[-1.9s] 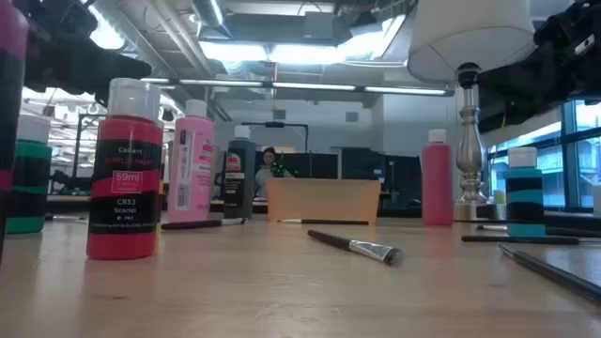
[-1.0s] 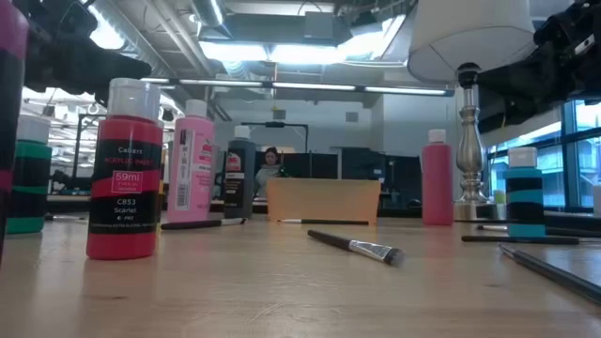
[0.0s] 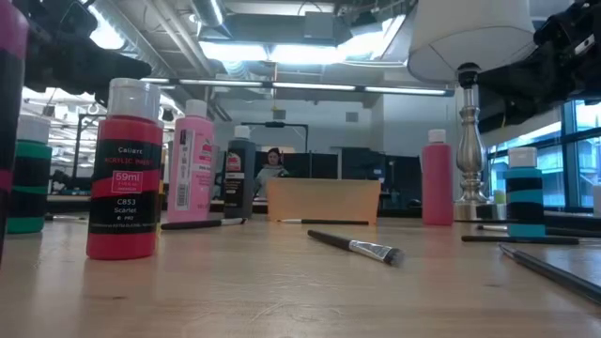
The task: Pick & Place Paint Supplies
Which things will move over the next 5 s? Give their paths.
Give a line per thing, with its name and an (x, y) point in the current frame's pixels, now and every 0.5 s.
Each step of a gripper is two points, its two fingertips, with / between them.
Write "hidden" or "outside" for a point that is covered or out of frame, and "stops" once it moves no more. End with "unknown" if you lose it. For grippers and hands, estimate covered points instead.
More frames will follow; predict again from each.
robot's left gripper: (150, 70)/(149, 69) (150, 70)/(149, 69) (150, 69)/(149, 69) outside outside outside outside outside outside outside outside
robot's right gripper: (475, 79)/(475, 80) (476, 79)/(475, 80) (478, 46)/(477, 47) outside outside outside (444, 37)/(457, 53) (440, 90)/(461, 95) (433, 104)/(455, 106) (423, 128)/(445, 127) (425, 137)/(447, 134)

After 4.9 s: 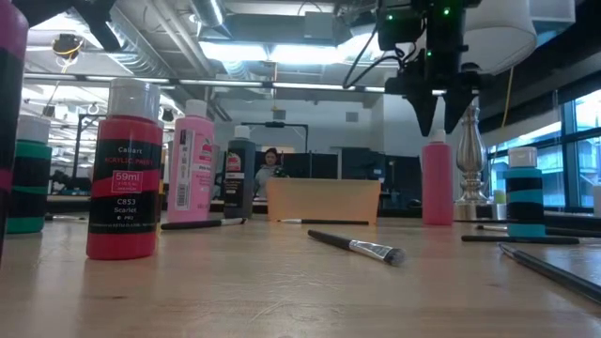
pink paint bottle with white cap: (437, 179) (437, 179) (437, 179) (435, 179) (434, 179) (434, 179) (437, 179) (442, 178) (450, 178) (457, 178) (441, 155)
robot's right gripper: (425, 136)/(447, 134) (421, 137)/(443, 135) (424, 148)/(446, 146) (420, 147)/(443, 146) (420, 147)/(442, 146) (419, 147)/(441, 145) (420, 145)/(437, 145) (429, 146)/(445, 145) (438, 142)/(451, 141) (445, 142)/(455, 141) (437, 126)/(447, 127)

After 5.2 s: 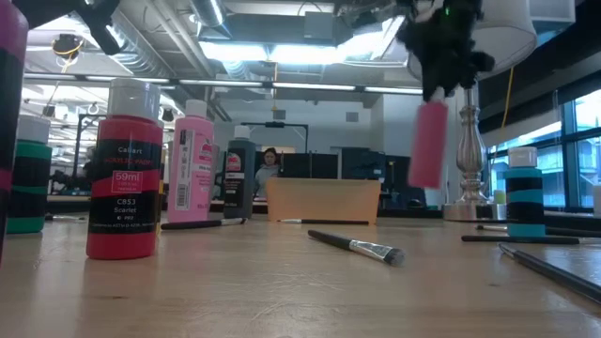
pink paint bottle with white cap: (430, 139) (389, 128) (347, 117) (338, 147) (340, 169) (348, 176) (347, 180) stops
robot's right gripper: (424, 97)/(433, 100) (376, 21)/(383, 29) (344, 75)/(352, 79) (339, 115)/(346, 117) (340, 138)/(347, 138) (346, 145)/(353, 145) (346, 152)/(352, 152) (344, 154)/(350, 154) (333, 144)/(346, 146) (334, 112)/(347, 112) (318, 36)/(328, 57)

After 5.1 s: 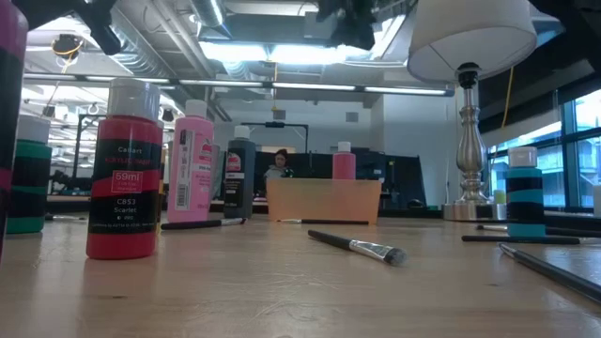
robot's right gripper: (321, 17)/(329, 44) outside/(353, 19) outside outside outside outside outside outside/(432, 9) (360, 95)/(410, 112) (357, 121)/(407, 135) (357, 158)/(402, 163)

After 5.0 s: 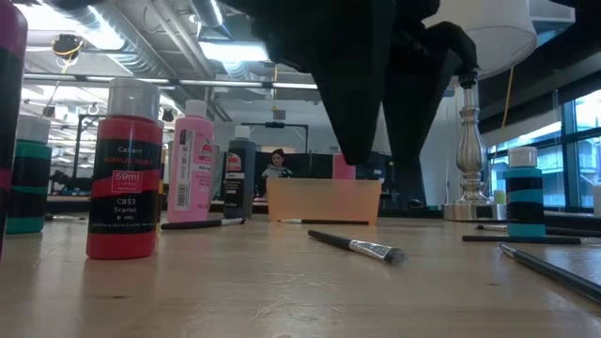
wide paintbrush with black handle: (358, 247) (358, 247) (358, 247) (358, 247) (358, 247) (358, 247) (354, 247) (351, 247) (347, 247) (332, 246) (322, 231)
robot's right gripper: (357, 158)/(402, 163) (353, 199)/(401, 199) (365, 259)/(416, 247) (347, 257)/(399, 247) (360, 259)/(408, 250) (349, 258)/(396, 249) (349, 257)/(392, 251) (359, 256)/(384, 252) (365, 255)/(377, 253) (364, 253)/(366, 253) (359, 235)/(359, 235)

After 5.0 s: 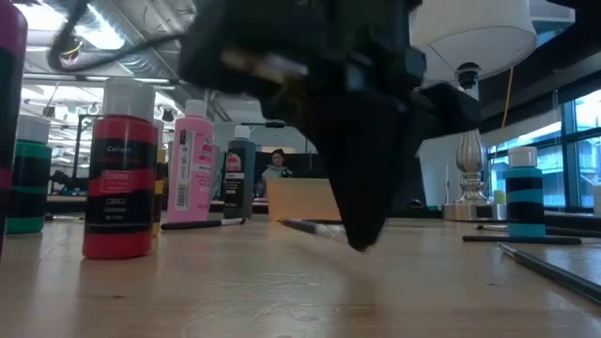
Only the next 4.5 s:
wide paintbrush with black handle: (322, 231) (290, 158) (277, 88) hidden hidden hidden hidden hidden hidden hidden
robot's right gripper: (359, 235)/(359, 235) (311, 143)/(311, 143) outside outside outside outside outside outside outside outside

